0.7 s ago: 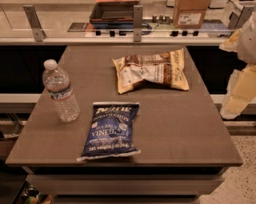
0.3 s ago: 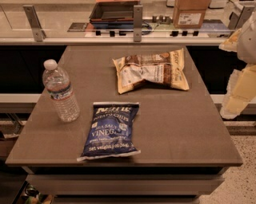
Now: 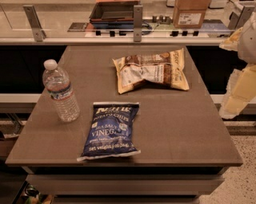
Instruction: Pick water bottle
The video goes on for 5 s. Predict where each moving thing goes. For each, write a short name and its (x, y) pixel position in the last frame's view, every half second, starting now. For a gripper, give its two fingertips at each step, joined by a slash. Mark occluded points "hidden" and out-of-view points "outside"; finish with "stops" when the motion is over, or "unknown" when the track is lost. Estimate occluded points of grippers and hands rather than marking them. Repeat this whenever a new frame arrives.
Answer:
robot gripper: (225, 116)/(220, 46) (209, 119)/(203, 47) (185, 120)/(180, 49) (161, 119)/(159, 51) (142, 117)/(148, 55) (128, 115)/(140, 52) (124, 115)/(137, 53) (114, 117)/(129, 57) (94, 123)/(114, 65) (75, 127)/(99, 70) (65, 124)/(90, 68)

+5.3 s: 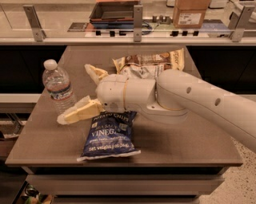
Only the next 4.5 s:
clear plastic water bottle: (61, 93) (61, 93) (61, 93) (60, 93) (58, 94) (56, 95) (55, 90) (55, 82) (52, 69) (46, 54)
robot gripper: (60, 120)/(86, 66) (50, 119)/(76, 66) (44, 116)/(67, 68) (40, 112)/(60, 72) (40, 107)/(58, 75) (40, 102)/(56, 78) (40, 96)/(56, 74) (39, 89)/(56, 66) (36, 77)/(54, 53) (29, 63)/(48, 37)

